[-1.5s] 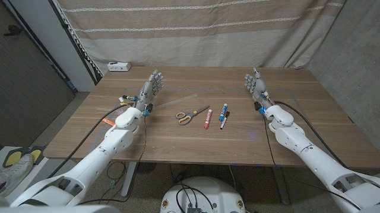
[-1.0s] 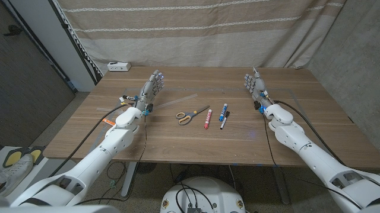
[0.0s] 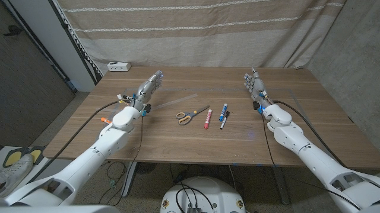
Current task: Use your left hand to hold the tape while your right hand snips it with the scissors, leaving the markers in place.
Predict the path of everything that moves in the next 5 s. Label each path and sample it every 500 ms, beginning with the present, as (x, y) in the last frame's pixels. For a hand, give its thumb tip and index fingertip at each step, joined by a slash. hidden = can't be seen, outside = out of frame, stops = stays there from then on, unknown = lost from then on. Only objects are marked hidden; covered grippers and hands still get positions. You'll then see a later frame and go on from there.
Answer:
left robot hand: (160, 71)/(162, 73) (162, 72)/(163, 73) (164, 73)/(163, 72) (166, 74)/(164, 71) (170, 76)/(166, 72) (174, 77)/(169, 72) (177, 78)/(171, 73) (180, 79)/(173, 73) (180, 82)/(174, 74) (181, 85)/(175, 75) (183, 87)/(176, 76)

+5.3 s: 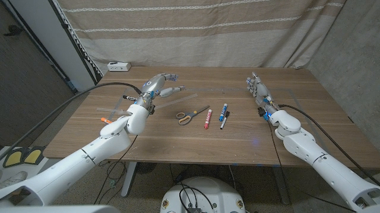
left robot hand: (185, 88)/(176, 77) (185, 88)/(178, 78) (185, 89)/(178, 79) (185, 90)/(178, 81) (186, 91)/(179, 82) (188, 93)/(180, 84) (189, 94)/(182, 85) (191, 95)/(184, 86) (193, 95)/(186, 87) (195, 97)/(188, 89) (194, 99)/(188, 91)

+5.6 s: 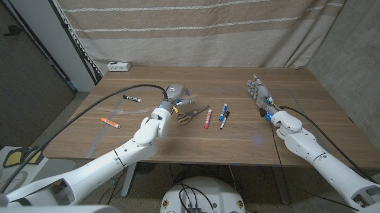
left robot hand: (194, 101)/(189, 93) (195, 103)/(190, 95) (196, 104)/(191, 96) (197, 106)/(192, 98) (197, 107)/(193, 100) (197, 109)/(194, 103) (197, 110)/(195, 105) (197, 112)/(195, 107) (197, 113)/(195, 109) stops

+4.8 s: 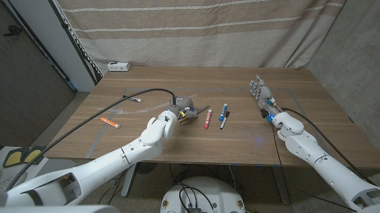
pink marker: (208, 119) (208, 119) (208, 119) (208, 120) (214, 122) (216, 123) (215, 122) stops
right robot hand: (257, 75)/(251, 82) (257, 76)/(251, 82) (258, 76)/(251, 83) (258, 76)/(251, 83) (259, 76)/(251, 83) (260, 76)/(252, 83) (261, 76)/(253, 83) (262, 76)/(254, 83) (264, 75)/(255, 82) stops

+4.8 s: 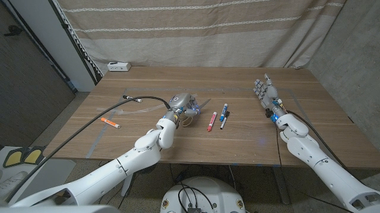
grey and yellow scissors: (193, 113) (194, 110) (194, 108) (192, 105) (190, 102) (190, 99) (189, 95) (189, 91) (190, 90) stops
left robot hand: (198, 111)/(198, 107) (199, 109)/(199, 105) (199, 106)/(199, 102) (197, 104)/(197, 100) (194, 101)/(194, 97) (193, 98)/(193, 94) (192, 93)/(192, 89) (193, 89)/(192, 85) (193, 87)/(192, 83) (194, 85)/(192, 81) (193, 83)/(191, 80)
right robot hand: (265, 74)/(257, 81) (267, 73)/(258, 80) (269, 72)/(259, 79) (268, 71)/(259, 77) (267, 70)/(259, 76) (266, 69)/(258, 75) (265, 68)/(256, 74) (264, 67)/(256, 73) (263, 66)/(255, 72) stops

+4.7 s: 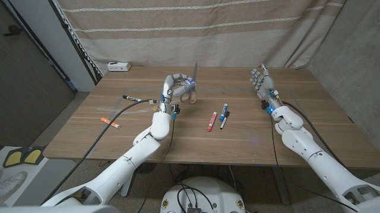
grey and yellow scissors: (191, 88) (189, 86) (189, 84) (188, 82) (187, 80) (186, 78) (186, 76) (187, 74) (189, 73) (192, 71) (194, 70)
left robot hand: (194, 85)/(192, 80) (192, 83)/(190, 79) (190, 81)/(188, 77) (188, 78)/(186, 75) (187, 76)/(184, 73) (185, 74)/(182, 71) (184, 72)/(181, 69) (186, 70)/(183, 67) (187, 68)/(184, 66) (189, 66)/(186, 64) (191, 65)/(187, 63)
right robot hand: (262, 64)/(254, 71) (261, 64)/(253, 71) (261, 64)/(252, 71) (260, 65)/(252, 72) (260, 65)/(251, 72) (260, 65)/(252, 72) (259, 65)/(251, 70) (254, 65)/(246, 69) (249, 65)/(244, 69) (244, 65)/(242, 69) (239, 66)/(240, 69)

